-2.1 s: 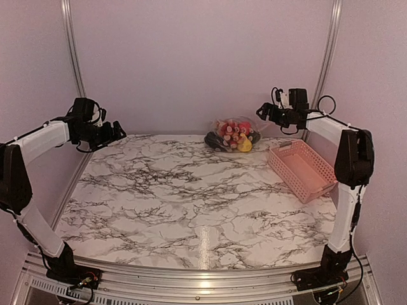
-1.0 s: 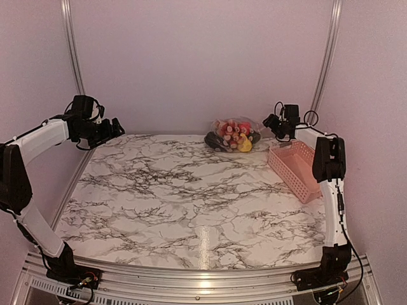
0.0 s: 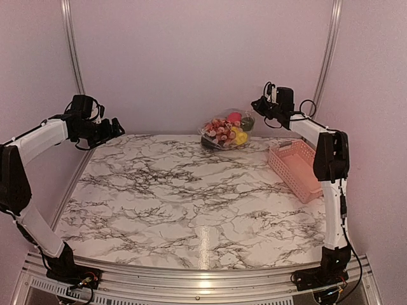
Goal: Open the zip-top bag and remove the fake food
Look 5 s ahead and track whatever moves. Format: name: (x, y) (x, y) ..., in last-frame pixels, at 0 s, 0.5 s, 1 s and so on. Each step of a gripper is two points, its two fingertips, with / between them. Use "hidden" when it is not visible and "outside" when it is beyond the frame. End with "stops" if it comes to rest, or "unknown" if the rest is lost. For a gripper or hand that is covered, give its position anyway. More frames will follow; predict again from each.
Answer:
clear zip-top bag of fake food: (227, 130) (218, 129) (204, 136) (190, 143) (187, 146) (183, 149) (177, 150) (168, 159) (165, 163) stops
red-orange fake mango: (234, 118) hidden hidden hidden hidden hidden hidden (173, 158) stops
robot's left gripper: (105, 141)/(124, 132) (111, 137)/(128, 128) (129, 136)/(143, 129) (157, 129)/(169, 126) (169, 119)/(184, 120) (175, 117)/(182, 117) (162, 132)/(162, 132) (154, 140)/(154, 140) (152, 146)/(152, 146) stops
robot's right gripper: (252, 105)/(252, 105) (231, 93)/(231, 93) (198, 101)/(198, 101) (181, 106)/(181, 106) (177, 106)/(177, 106) (174, 103)/(177, 105) (206, 102)/(216, 107) (208, 122)/(216, 117) (199, 130)/(202, 124) (192, 141)/(194, 135) (189, 146)/(191, 141)

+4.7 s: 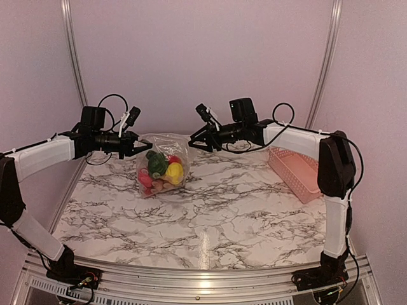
clear zip-top bag of fake food: (163, 163) (163, 163) (163, 160) (151, 163) (166, 174) (167, 179) (169, 180) (172, 181) (174, 181) stops
red-orange fake mango: (172, 161) (172, 161) (171, 158) (159, 167) (171, 173) (174, 175) (177, 174) (178, 175) (179, 176) (180, 177) (182, 179)
robot's left gripper: (152, 146)/(152, 146) (152, 146)/(152, 146) (144, 137)/(147, 141) (132, 113)/(142, 128) (126, 110)/(136, 124) (169, 117)/(174, 129) (180, 137)/(181, 144) (178, 149)/(178, 149) (179, 151)/(179, 151) (176, 152)/(176, 152) (175, 154)/(175, 154)
robot's right gripper: (189, 145)/(192, 139) (189, 146)/(190, 144) (191, 139)/(191, 139) (186, 136)/(186, 135) (196, 141)/(196, 141) (194, 144)/(194, 144) (191, 142)/(191, 142) (200, 137)/(208, 130) (214, 145)/(219, 134) (206, 156)/(210, 145) (200, 147)/(201, 141)

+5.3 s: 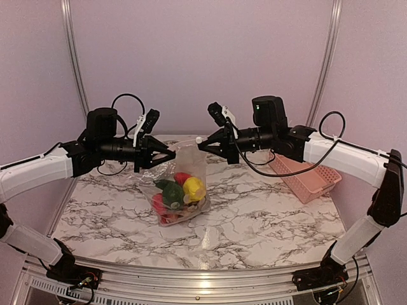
clear zip-top bag of fake food: (176, 184) (175, 185) (174, 187) (174, 187) (174, 188) (175, 187) (181, 180) (188, 174) stops
red-orange fake mango: (183, 180) (184, 180) (185, 180) (185, 180) (185, 180) (186, 180) (189, 178) (195, 175) (195, 173) (197, 170) (198, 170)
robot's left gripper: (175, 153)/(175, 155) (183, 120)/(186, 129) (193, 139)/(195, 147) (197, 143)/(199, 148) (198, 144)/(198, 145) (194, 150)/(194, 151) (167, 151)/(167, 152) (140, 156)/(141, 157) (140, 150)/(144, 158) (154, 128)/(161, 136) (173, 142)/(178, 148)
robot's right gripper: (199, 148)/(199, 148) (196, 150)/(196, 150) (196, 150)/(196, 150) (196, 150)/(196, 150) (196, 150)/(196, 150) (203, 152)/(203, 152) (213, 145)/(213, 145) (223, 139)/(223, 139) (211, 131)/(211, 131) (207, 137)/(207, 137) (207, 138)/(207, 138)

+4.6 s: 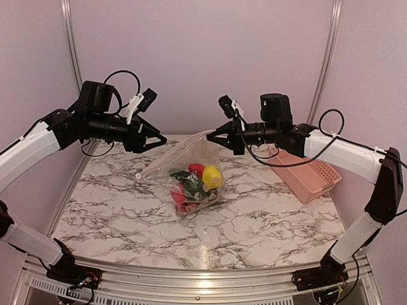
clear zip-top bag of fake food: (189, 173) (189, 172) (188, 172) (163, 175) (153, 182) (164, 187) (173, 192) (178, 194) (182, 195) (183, 197) (180, 198)
red-orange fake mango: (197, 170) (198, 170) (198, 170) (165, 169) hidden (165, 178) (170, 181) (173, 183) (175, 185) (178, 187) (178, 188)
robot's left gripper: (159, 133)/(166, 141) (175, 144)/(179, 149) (177, 146)/(177, 146) (156, 129)/(156, 129) (158, 150)/(158, 150) (179, 159)/(179, 159) (199, 162)/(199, 162) (206, 167)/(206, 167) (207, 170)/(207, 170) (215, 181)/(215, 181) (214, 185)/(214, 185)
robot's right gripper: (207, 138)/(207, 138) (207, 139)/(207, 139) (207, 137)/(207, 137) (178, 122)/(178, 122) (164, 138)/(164, 138) (198, 134)/(204, 130) (209, 164)/(218, 164) (219, 177)/(220, 177) (233, 184)/(233, 184) (226, 170)/(228, 166) (213, 191)/(216, 186)

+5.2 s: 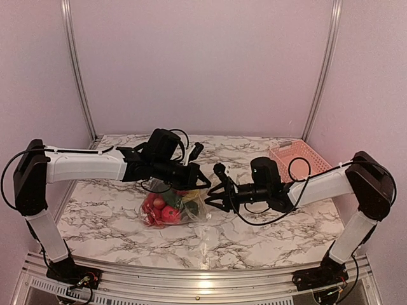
clear zip-top bag of fake food: (178, 200) (176, 202) (176, 202) (173, 202) (172, 201) (173, 202) (172, 202) (172, 201) (170, 200) stops
robot's left gripper: (210, 185)/(210, 185) (205, 186)/(205, 186) (206, 187)/(206, 187) (202, 190)/(202, 190) (199, 188)/(199, 188) (201, 191)/(201, 191) (202, 192)/(202, 192) (199, 190)/(199, 190) (199, 186)/(199, 186) (199, 183)/(199, 183) (197, 181)/(197, 181)
robot's right gripper: (205, 202)/(207, 194) (197, 208)/(199, 199) (192, 211)/(196, 199) (188, 209)/(191, 201) (197, 206)/(198, 204) (198, 203)/(199, 201) (190, 204)/(195, 195) (195, 195)/(204, 186) (184, 193)/(192, 182) (179, 191)/(186, 181) (188, 188)/(188, 188)

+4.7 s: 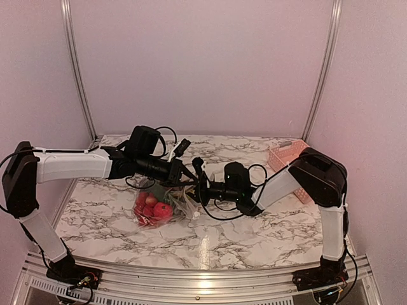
red-orange fake mango: (174, 184) (174, 185) (174, 185) (170, 184) (166, 183) (167, 185) (172, 188) (176, 189) (177, 189) (185, 187) (209, 175)
robot's left gripper: (198, 183)/(198, 183) (197, 181)/(197, 181) (198, 181)/(198, 181) (196, 180)/(196, 180) (196, 180)/(196, 180) (195, 181)/(195, 181) (193, 178)/(193, 178) (193, 179)/(193, 179) (193, 182)/(193, 182) (192, 182)/(192, 182) (191, 176)/(191, 176)
robot's right gripper: (181, 188)/(184, 184) (194, 187)/(194, 187) (185, 188)/(189, 181) (174, 190)/(183, 177) (171, 189)/(178, 178) (174, 187)/(176, 183) (186, 191)/(187, 189) (191, 198)/(196, 189) (182, 195)/(187, 182) (185, 193)/(188, 187) (210, 188)/(213, 183)

